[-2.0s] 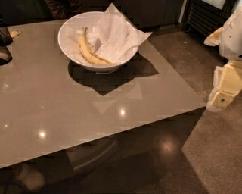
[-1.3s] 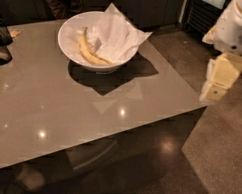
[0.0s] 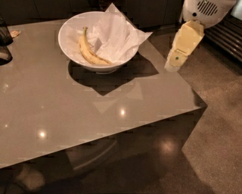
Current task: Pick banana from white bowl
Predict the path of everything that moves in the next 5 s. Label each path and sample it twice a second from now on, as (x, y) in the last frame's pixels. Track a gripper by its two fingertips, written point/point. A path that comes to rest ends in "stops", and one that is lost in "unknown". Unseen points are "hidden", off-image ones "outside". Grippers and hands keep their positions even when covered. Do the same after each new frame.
robot gripper: (169, 70)/(182, 18) (154, 60)/(169, 12) (138, 51)/(155, 6) (125, 40)/(141, 0) (115, 37)/(132, 0) (110, 36)/(125, 1) (102, 36)/(118, 6) (95, 40)/(113, 15) (90, 45)/(106, 25) (92, 51)/(104, 33) (93, 55)/(102, 40)

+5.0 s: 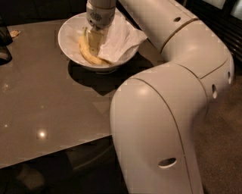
robot gripper: (93, 55)/(102, 40) (91, 60)/(102, 43) (90, 63)/(102, 45) (93, 63)/(101, 50) (93, 63)/(100, 52) (93, 63)/(100, 52) (92, 64)/(100, 53) (93, 64)/(100, 54) (97, 64)/(102, 55) (100, 63)/(104, 54) (99, 61)/(104, 53)

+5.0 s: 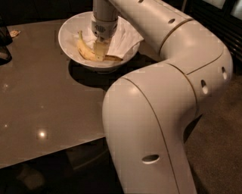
yellow banana: (94, 53) (96, 51) (99, 48) (102, 46) (102, 46) (102, 54) (101, 56) stops
robot gripper: (99, 61)/(104, 53) (98, 55)/(102, 48) (99, 48)/(102, 44) (99, 44)/(102, 41) (99, 44)/(102, 41) (98, 46)/(104, 39) (94, 51)/(110, 30) (93, 52)/(111, 28) (95, 54)/(111, 31) (96, 56)/(110, 34) (96, 59)/(108, 41)

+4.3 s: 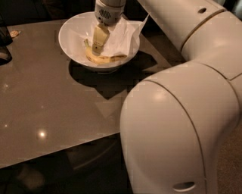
yellow banana: (101, 56) (101, 56) (101, 56) (101, 56) (101, 56) (101, 56) (101, 56) (102, 55) (102, 51) (100, 47) (96, 44)
robot gripper: (96, 55)/(111, 32) (96, 58)/(109, 39) (96, 62)/(107, 46) (97, 65)/(105, 52) (99, 66)/(106, 55) (101, 65)/(105, 56) (101, 65)/(105, 56) (101, 63)/(105, 54) (101, 60)/(105, 50) (99, 56)/(103, 46) (95, 54)/(99, 44)

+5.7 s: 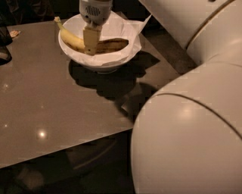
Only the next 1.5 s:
yellow banana: (90, 43) (89, 45) (87, 52) (85, 58)
robot gripper: (90, 55)/(94, 44) (88, 56)/(93, 45) (85, 64)/(90, 52) (82, 70)/(87, 58)

